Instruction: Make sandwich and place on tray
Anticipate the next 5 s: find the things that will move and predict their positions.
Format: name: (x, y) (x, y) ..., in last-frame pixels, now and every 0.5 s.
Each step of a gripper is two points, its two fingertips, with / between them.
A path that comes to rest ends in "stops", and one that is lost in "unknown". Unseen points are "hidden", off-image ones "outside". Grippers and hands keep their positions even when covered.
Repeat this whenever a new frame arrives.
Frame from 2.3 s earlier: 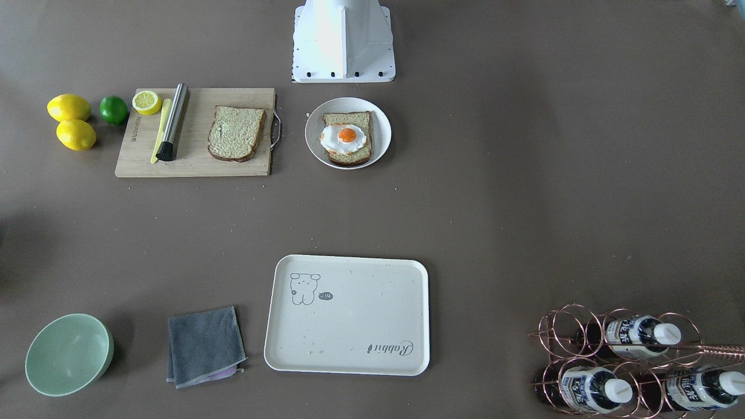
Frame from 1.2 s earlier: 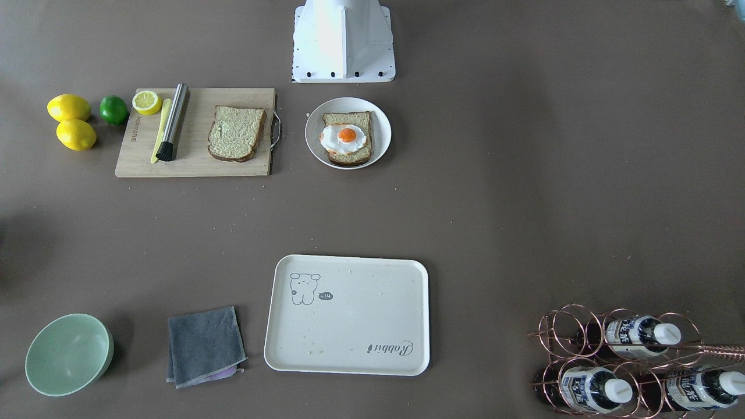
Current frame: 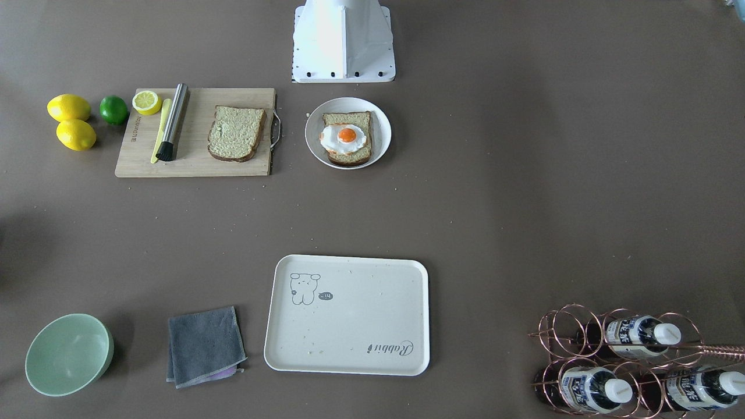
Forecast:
robot's left gripper: outside outside outside outside outside outside outside outside outside/(738, 125) (720, 146)/(679, 139) (675, 153)/(636, 149)
robot's right gripper: outside outside outside outside outside outside outside outside outside outside (72, 142)/(30, 151)

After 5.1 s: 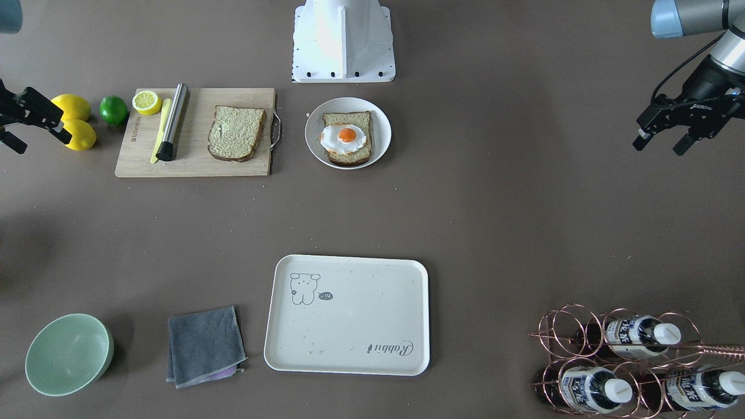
plain bread slice: (236, 133) (236, 133) (236, 133) (236, 133) (236, 133) (236, 133) (237, 134) (243, 133) (253, 128) (266, 124) (302, 114)
robot's left gripper: (671, 153)/(633, 149) (628, 151)/(591, 148) (617, 151)/(580, 147) (616, 151)/(580, 147) (617, 151)/(581, 148) (617, 151)/(581, 148) stops
robot's right gripper: (84, 140)/(42, 148) (154, 125)/(116, 133) (207, 114)/(172, 123) (229, 122)/(205, 128) (231, 124)/(207, 130) (230, 125)/(207, 131) (223, 129)/(210, 132) (217, 134)/(215, 134) (219, 127)/(218, 128) (242, 117)/(241, 118) (283, 106)/(282, 106)

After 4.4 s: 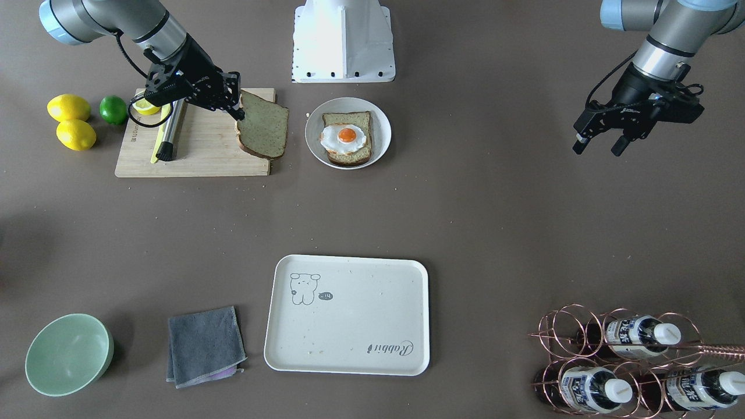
plain bread slice: (262, 125) (298, 115) (323, 112) (334, 118) (345, 124) stops
robot's left gripper: (614, 154)/(578, 152) (615, 155)/(579, 154) (616, 157)/(581, 156) (617, 158)/(581, 157) (617, 159)/(581, 158) (615, 160)/(579, 159) (588, 161)/(554, 159) (493, 154)/(460, 148) (427, 139)/(396, 131) (406, 142)/(384, 137) (394, 140)/(378, 136)
robot's right gripper: (239, 119)/(238, 119) (279, 107)/(277, 108) (319, 97)/(318, 98) (330, 109)/(328, 110) (326, 119)/(325, 119) (331, 118)/(315, 124) (313, 117)/(280, 129) (261, 137)/(227, 145) (198, 150)/(163, 159) (186, 157)/(151, 164) (184, 159)/(149, 166)

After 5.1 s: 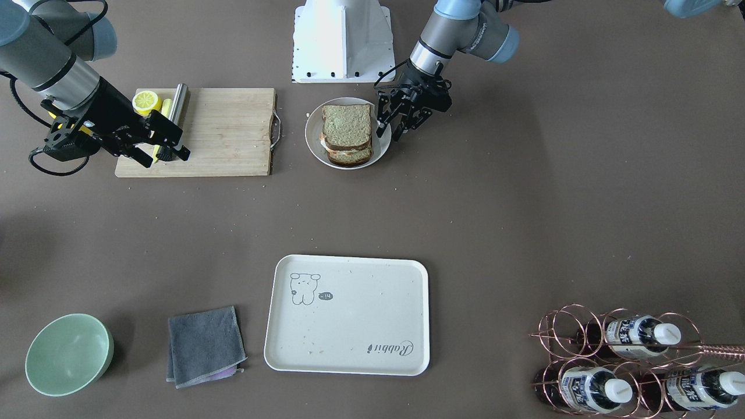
plain bread slice: (347, 127) (340, 126) (337, 132) (339, 154) (341, 193) (343, 255) (346, 308) (349, 309) stops
round white plate: (348, 134) (344, 132) (341, 137) (343, 160) (346, 199) (349, 261) (352, 312) stops
bread slice with fried egg: (347, 139) (342, 138) (340, 144) (343, 167) (346, 206) (349, 267) (352, 317) stops
robot's left gripper: (394, 140)/(379, 136) (386, 138)/(385, 138) (384, 137)/(383, 136) (391, 164)/(390, 164) (387, 217)/(386, 217) (388, 273)/(387, 273) (397, 287)/(396, 287) (406, 286)/(392, 292) (419, 267)/(386, 282) (466, 212)/(428, 221) (537, 180)/(490, 187)
robot's right gripper: (184, 159)/(149, 166) (185, 159)/(150, 166) (185, 158)/(150, 166) (184, 158)/(150, 165) (185, 159)/(150, 166) (186, 162)/(151, 169) (186, 164)/(151, 171) (186, 165)/(151, 171) (187, 165)/(152, 172) (154, 180)/(116, 186) (59, 198)/(8, 205)

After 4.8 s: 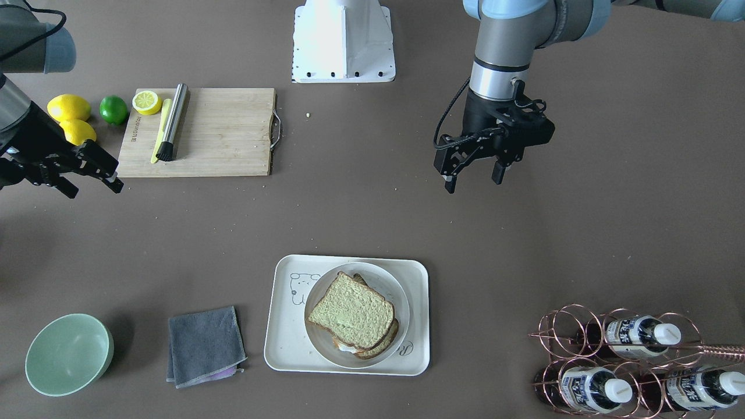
robot's left gripper: (495, 184)/(451, 192) (598, 182)/(547, 187) outside/(694, 170) outside stops
robot's right gripper: (113, 192)/(70, 197) outside outside outside outside outside stops

